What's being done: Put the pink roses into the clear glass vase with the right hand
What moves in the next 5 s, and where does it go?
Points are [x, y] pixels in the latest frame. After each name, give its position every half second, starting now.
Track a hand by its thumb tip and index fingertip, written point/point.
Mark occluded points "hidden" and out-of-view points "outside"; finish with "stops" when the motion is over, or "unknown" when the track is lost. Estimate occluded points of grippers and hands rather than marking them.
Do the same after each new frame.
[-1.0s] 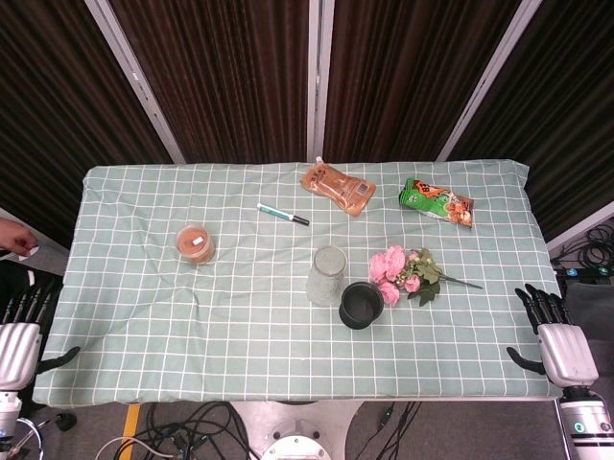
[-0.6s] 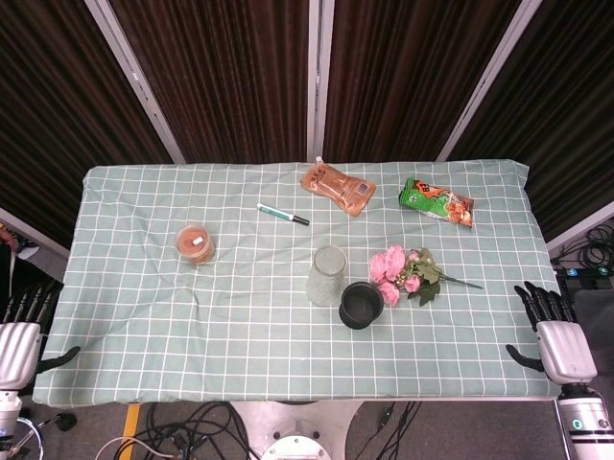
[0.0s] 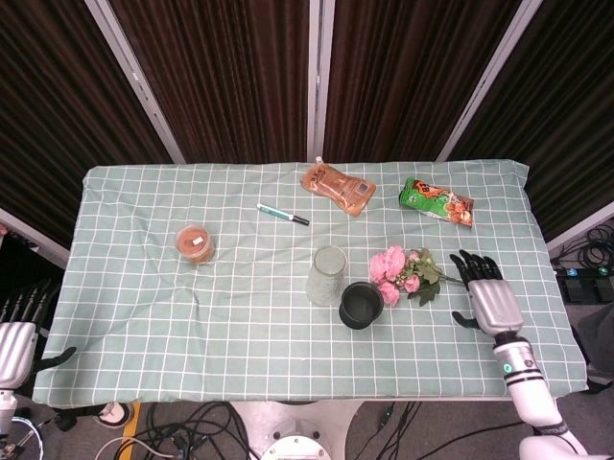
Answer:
pink rose bouquet: [411, 276] [411, 276] [411, 275] [411, 273] [407, 255] [392, 215] [364, 229] [333, 245] [329, 250] [326, 252] [346, 265]
left robot hand: [75, 348]/[49, 291] [66, 347]/[38, 290] [63, 348]/[43, 285] [61, 349]/[41, 287] [64, 349]/[44, 286] [69, 349]/[50, 286] [70, 351]/[51, 288] [67, 353]/[48, 290] stops
right robot hand: [453, 312]/[451, 255] [408, 297]/[403, 240] [399, 297]/[389, 241] [402, 287]/[392, 244] [403, 270]/[392, 224] [399, 244]/[381, 178] [384, 258]/[360, 181] [357, 269]/[328, 200] [351, 270]/[321, 208] [359, 273]/[325, 198] [392, 282]/[407, 202]
human hand: [1, 236]/[7, 231] [17, 239]/[29, 237] [36, 251]/[53, 250] [26, 258]/[40, 260] [11, 273]/[23, 274] [9, 286]/[26, 281] [11, 292]/[23, 289] [3, 281]/[19, 275] [4, 263]/[12, 251] outside outside

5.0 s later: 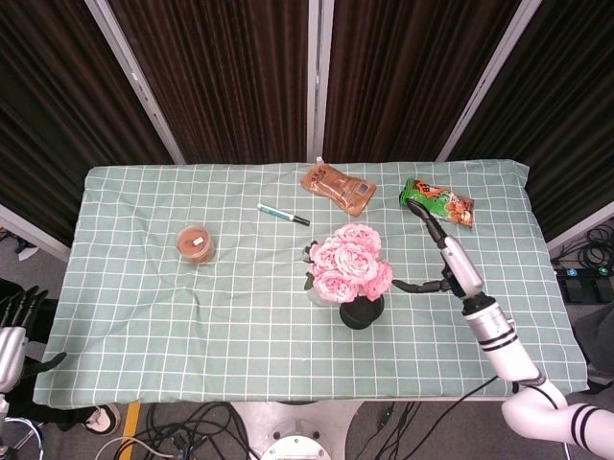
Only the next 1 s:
right robot hand: [392, 282]/[407, 202] [450, 295]/[455, 237] [508, 340]/[514, 284]

